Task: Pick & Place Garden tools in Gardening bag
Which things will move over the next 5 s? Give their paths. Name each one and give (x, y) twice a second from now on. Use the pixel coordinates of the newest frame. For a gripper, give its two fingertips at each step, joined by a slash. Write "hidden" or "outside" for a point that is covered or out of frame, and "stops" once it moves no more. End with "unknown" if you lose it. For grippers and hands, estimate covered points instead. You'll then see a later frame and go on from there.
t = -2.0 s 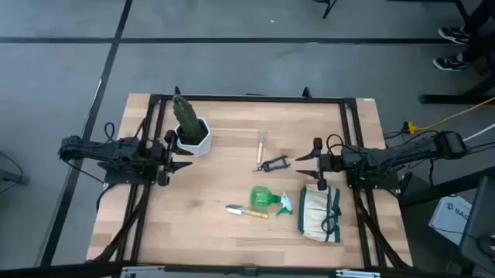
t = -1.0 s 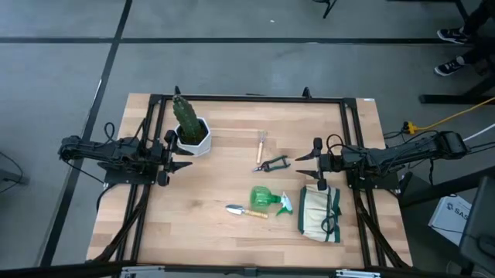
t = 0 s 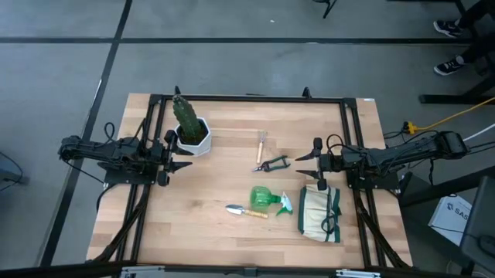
cream and green gardening bag: (319, 214) (319, 214) (319, 214) (319, 214) (319, 214) (319, 214) (308, 210) (296, 193) (285, 186) (274, 174) (261, 170)
green spray bottle: (270, 200) (270, 200) (270, 200) (270, 200) (270, 200) (270, 200) (266, 197) (256, 192) (249, 191) stops
robot's left gripper: (194, 155)/(193, 163) (194, 155)/(193, 163) (194, 155)/(193, 163) (194, 155)/(193, 163) (194, 152)/(193, 159) (194, 149)/(193, 156) (194, 150)/(193, 156) (194, 150)/(193, 156) (196, 152)/(195, 157) (207, 166)/(206, 172) (228, 168)/(229, 174)
robot's right gripper: (296, 170)/(295, 160) (296, 171)/(295, 161) (299, 184)/(296, 175) (325, 199)/(320, 192) (343, 213)/(340, 207) (332, 214)/(334, 208) (313, 207)/(317, 203) (299, 189)/(302, 187) (290, 183)/(290, 182) (284, 174)/(284, 174) (269, 171)/(269, 170)

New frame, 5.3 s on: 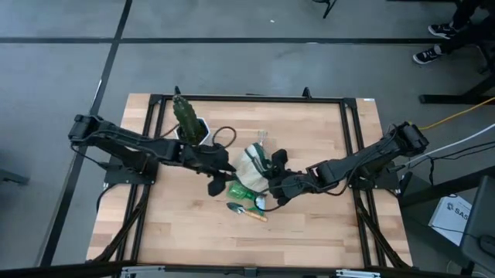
cream and green gardening bag: (254, 168) (251, 174) (249, 181) (247, 183) (244, 187) (224, 175) (222, 185) (220, 192) (222, 192) (267, 171) (297, 180)
green spray bottle: (246, 195) (241, 202) (235, 208) (235, 208) (225, 205) (223, 202) stops
wooden-handled trowel: (247, 212) (244, 217) (242, 222) stops
robot's left gripper: (236, 172)/(237, 179) (237, 164)/(239, 173) (237, 170)/(239, 178) (239, 174)/(239, 174) (235, 169)/(235, 170) (212, 166)/(212, 166) (199, 176)/(199, 176) (205, 181)/(205, 181) (205, 179)/(205, 180) (205, 173)/(204, 178) (204, 171)/(203, 179)
robot's right gripper: (262, 174)/(262, 174) (260, 185)/(260, 184) (258, 184)/(258, 184) (257, 185)/(257, 184) (256, 199)/(255, 191) (250, 193)/(250, 180) (240, 173)/(242, 160) (229, 175)/(229, 162) (231, 170)/(231, 170) (264, 161)/(264, 161) (300, 163)/(300, 163)

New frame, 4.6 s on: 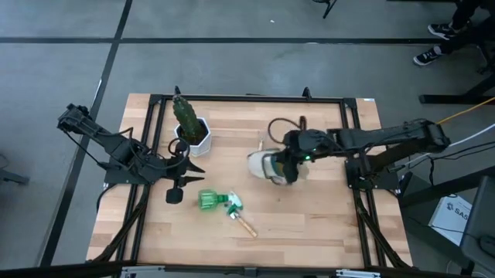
cream and green gardening bag: (278, 166) (302, 184) (310, 174) (314, 164) (315, 163) stops
robot's left gripper: (204, 173)/(204, 178) (204, 171)/(203, 179) (204, 171)/(203, 178) (204, 170)/(203, 178) (204, 170)/(203, 178) (203, 174)/(202, 181) (205, 179)/(204, 186) (212, 188)/(212, 195) (231, 190)/(231, 197) (215, 170)/(217, 175) (205, 151)/(207, 153)
robot's right gripper: (273, 159)/(274, 159) (300, 164)/(300, 164) (315, 151)/(315, 151) (319, 143)/(319, 143) (318, 142)/(322, 140) (316, 142)/(321, 138) (298, 162)/(301, 157) (289, 189)/(291, 182) (293, 204)/(292, 195) (301, 210)/(297, 203) (301, 208)/(297, 201)

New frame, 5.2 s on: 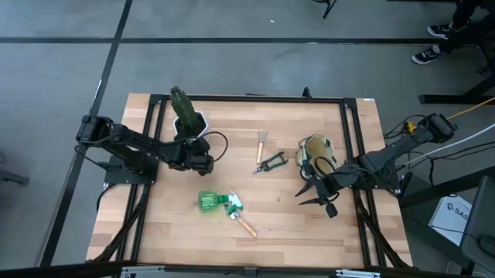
cactus in white pot: (189, 120) (188, 116) (187, 113) stops
robot's left gripper: (201, 146)/(202, 146) (197, 142)/(197, 142) (191, 137)/(191, 137) (203, 150)/(203, 150) (225, 167)/(225, 167) (242, 173)/(242, 173) (254, 167)/(254, 167) (250, 157)/(251, 161) (249, 148)/(253, 156) (257, 152)/(262, 158) (258, 150)/(264, 154)
robot's right gripper: (299, 204)/(295, 197) (297, 199)/(294, 192) (296, 197)/(293, 190) (304, 202)/(299, 195) (318, 199)/(313, 192) (325, 194)/(320, 187) (325, 187)/(321, 179) stops

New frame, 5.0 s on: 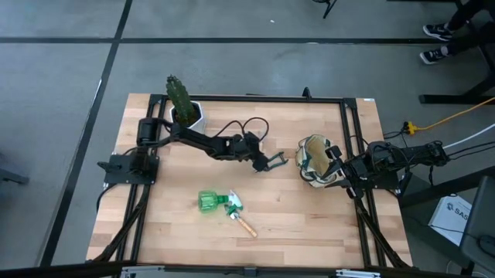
wooden-handled hand rake: (261, 147) (262, 141) (265, 133) (266, 118) (266, 113) (268, 110) (271, 113) (272, 117) (272, 122) (277, 127) (277, 127)
robot's left gripper: (258, 150)/(263, 154) (255, 149)/(259, 154) (258, 141)/(259, 143) (260, 119)/(261, 122) (260, 117)/(261, 120) (263, 111)/(265, 114) (267, 118)/(268, 121) (266, 119)/(267, 122) (267, 126)/(267, 129) (270, 132)/(271, 136) (270, 131)/(270, 135)
robot's right gripper: (325, 187)/(321, 180) (325, 187)/(321, 180) (325, 187)/(321, 180) (326, 186)/(322, 179) (332, 183)/(329, 175) (315, 156)/(314, 148) (292, 140)/(293, 133) (275, 130)/(277, 123) (275, 126)/(277, 118) (271, 133)/(272, 125) (268, 133)/(270, 125)

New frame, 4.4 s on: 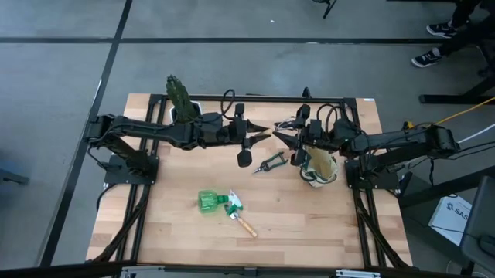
wooden-handled hand rake: (277, 127) (277, 127) (277, 127) (294, 123) (311, 119) (329, 116) hidden hidden hidden (316, 155) (315, 157)
robot's left gripper: (269, 131)/(270, 135) (270, 130)/(271, 135) (269, 128)/(270, 132) (265, 128)/(267, 134) (244, 129)/(246, 138) (237, 127)/(240, 136) (235, 134)/(238, 141) (234, 138)/(236, 146) stops
robot's right gripper: (273, 131)/(274, 123) (268, 135)/(269, 126) (268, 129)/(270, 124) (266, 131)/(267, 127) (274, 132)/(275, 128) (312, 123)/(313, 120) (327, 129)/(329, 127) (322, 141)/(324, 138) (318, 149)/(320, 146) (314, 159)/(316, 157) (315, 160)/(317, 157)

